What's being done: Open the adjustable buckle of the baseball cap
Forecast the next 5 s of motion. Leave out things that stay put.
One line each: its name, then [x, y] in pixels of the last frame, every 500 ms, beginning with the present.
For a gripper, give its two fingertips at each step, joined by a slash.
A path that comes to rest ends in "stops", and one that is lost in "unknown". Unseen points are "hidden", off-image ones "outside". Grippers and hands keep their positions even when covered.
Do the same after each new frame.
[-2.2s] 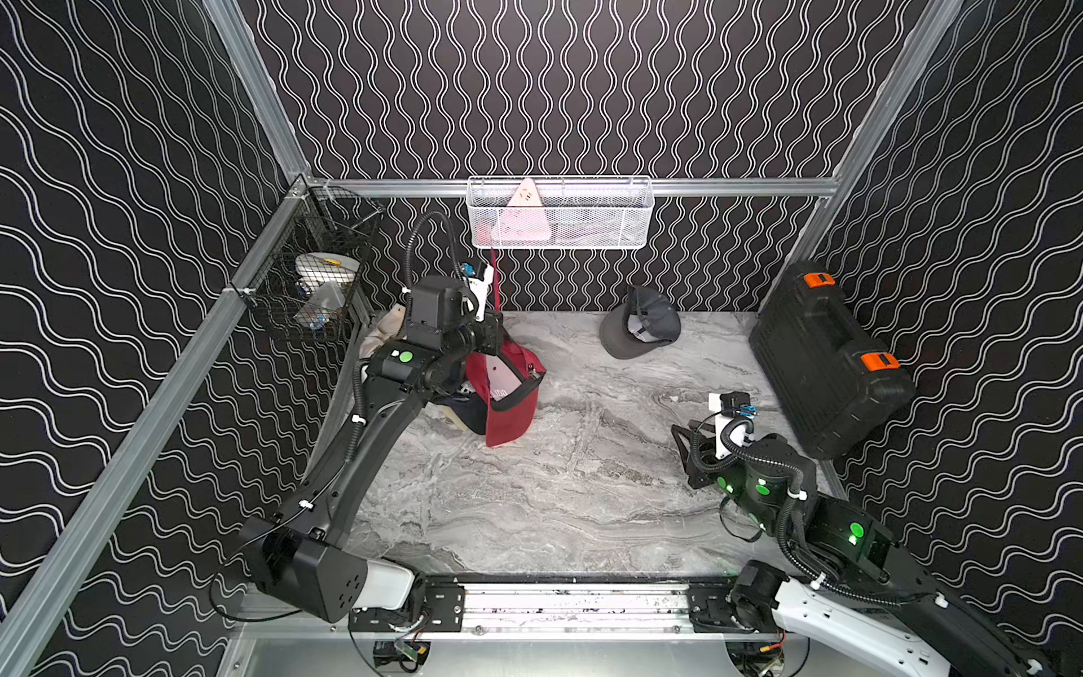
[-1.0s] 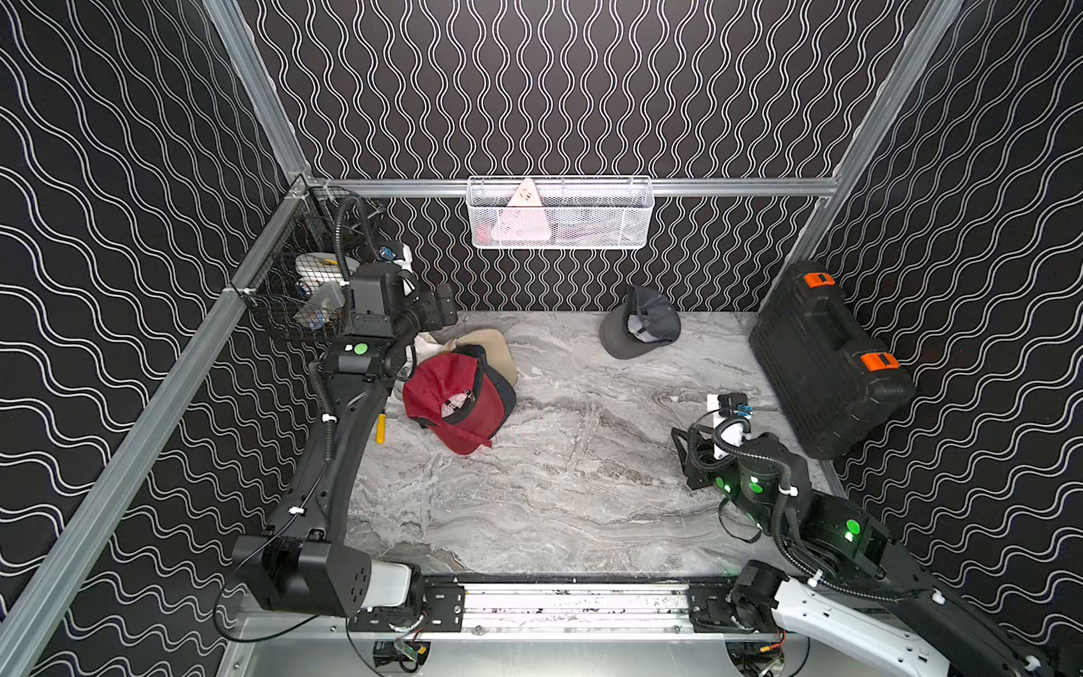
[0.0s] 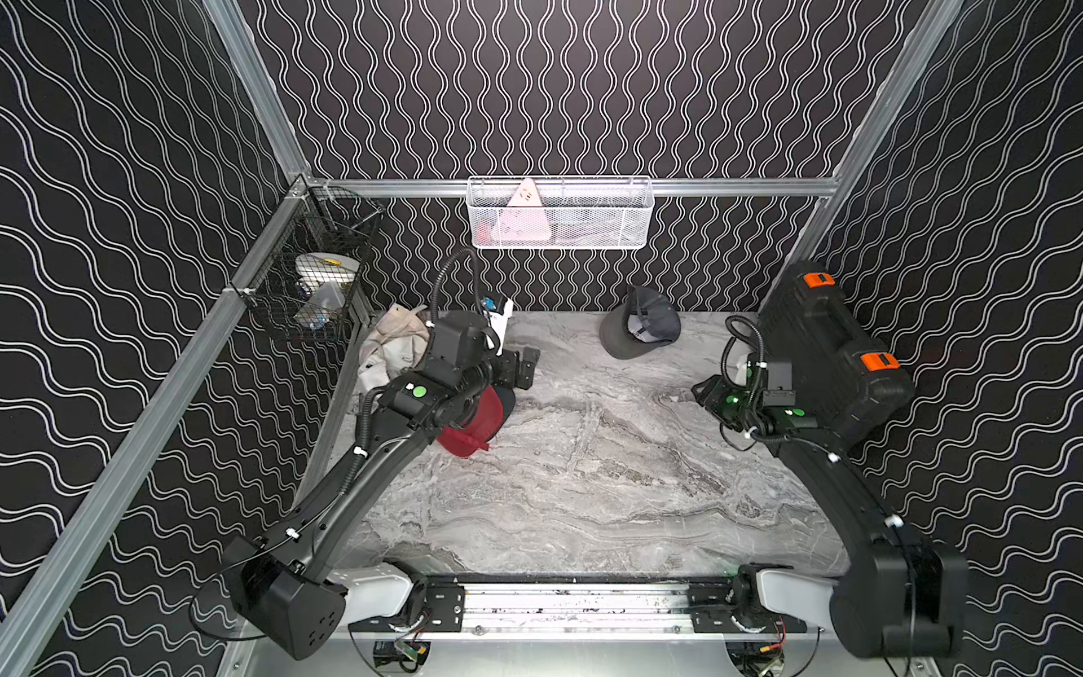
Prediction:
grey baseball cap: [640, 323] [640, 323] [640, 323] [638, 330] [630, 357] [622, 384] [622, 391] stops
robot's left gripper: [494, 342]/[539, 354] [514, 374]/[556, 389] [514, 374]/[556, 389] [513, 374]/[555, 388] [511, 372]/[553, 387] [541, 363]/[583, 390] [568, 358]/[610, 393] [596, 372]/[635, 414] [609, 360]/[648, 401] [627, 377]/[653, 407] [641, 391]/[650, 401]
robot's right gripper: [695, 386]/[710, 397] [679, 349]/[689, 366] [670, 347]/[680, 365] [654, 330]/[663, 345] [651, 352]/[652, 353] [650, 410]/[651, 409] [662, 423]/[663, 422] [659, 422]/[660, 421] [646, 432]/[647, 431] stops

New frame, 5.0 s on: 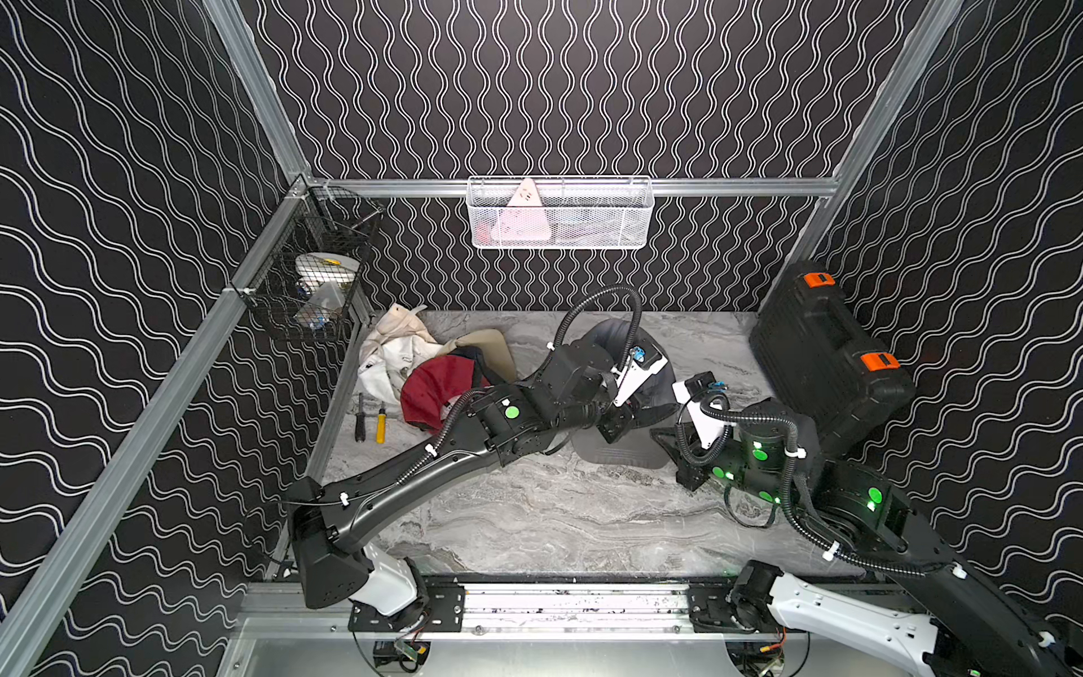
grey baseball cap: [621, 394] [628, 394] [638, 401] [615, 435] [604, 443] [595, 445] [601, 445] [589, 447] [629, 461] [628, 447] [616, 443]
robot's left gripper: [641, 391]/[650, 401] [642, 393]/[643, 395] [625, 385]/[626, 387] [605, 371]/[607, 373] [610, 370]/[611, 372] [614, 371]/[615, 372] [621, 374]/[622, 375] [622, 376]/[624, 377] [596, 364]/[628, 401] [614, 387]/[631, 411] [627, 395]/[629, 397]
robot's right gripper: [652, 430]/[653, 429] [657, 428]/[658, 428] [669, 433]/[670, 432] [660, 448]/[667, 445] [641, 452]/[665, 435] [625, 428]/[656, 399] [594, 413]/[629, 376] [610, 388]/[618, 380] [625, 387]/[626, 385] [629, 385]/[631, 384] [635, 384]/[637, 383]

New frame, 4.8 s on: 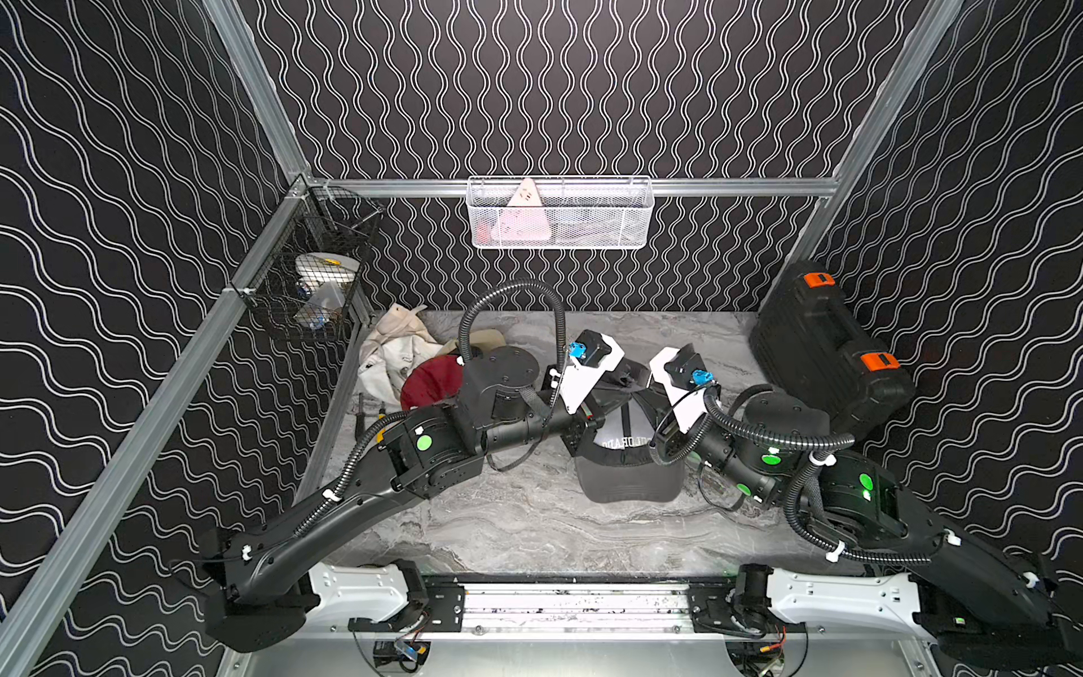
grey baseball cap: [628, 438] [625, 443] [636, 441] [631, 437] [616, 431] [598, 418] [543, 384] [526, 375] [535, 381] stops
robot's left gripper: [626, 394]/[627, 395] [628, 395]/[630, 398] [616, 403]/[618, 406] [599, 399]/[601, 402] [595, 392]/[597, 394] [567, 343]/[570, 344] [534, 319]/[536, 320] [455, 317]/[499, 314] [394, 380]/[440, 366] [354, 458]/[394, 428] [375, 452]/[414, 432]
robot's right gripper: [632, 385]/[633, 384] [646, 383]/[648, 381] [673, 374]/[675, 373] [681, 373]/[683, 372] [671, 373]/[672, 373] [644, 357]/[645, 356] [627, 353]/[647, 349] [654, 363]/[684, 360] [690, 390]/[724, 396] [683, 413]/[715, 424] [705, 428]/[737, 443]

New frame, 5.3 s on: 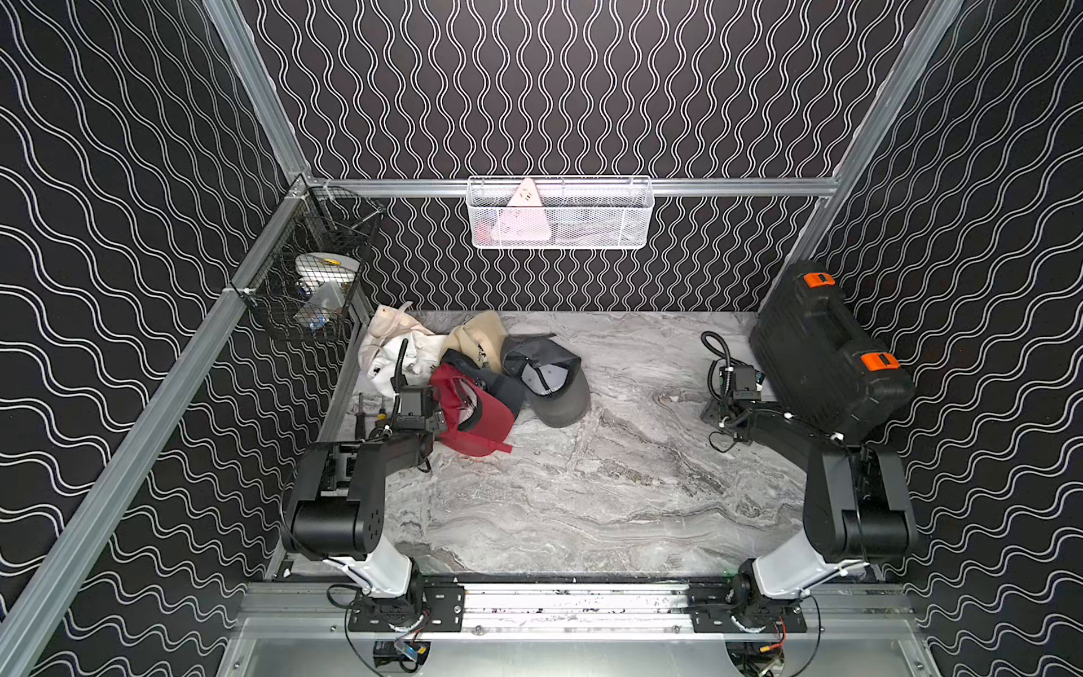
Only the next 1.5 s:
red baseball cap: [472, 411] [488, 414] [501, 418] [503, 418]
navy baseball cap: [484, 388] [502, 387] [512, 393] [513, 393]
robot's left gripper: [389, 427]/[428, 414] [426, 410]/[465, 409] [432, 414]/[473, 416] [423, 396]/[464, 396]
robot's right gripper: [715, 410]/[743, 424] [711, 397]/[750, 410] [705, 417]/[747, 428] [714, 388]/[755, 399]

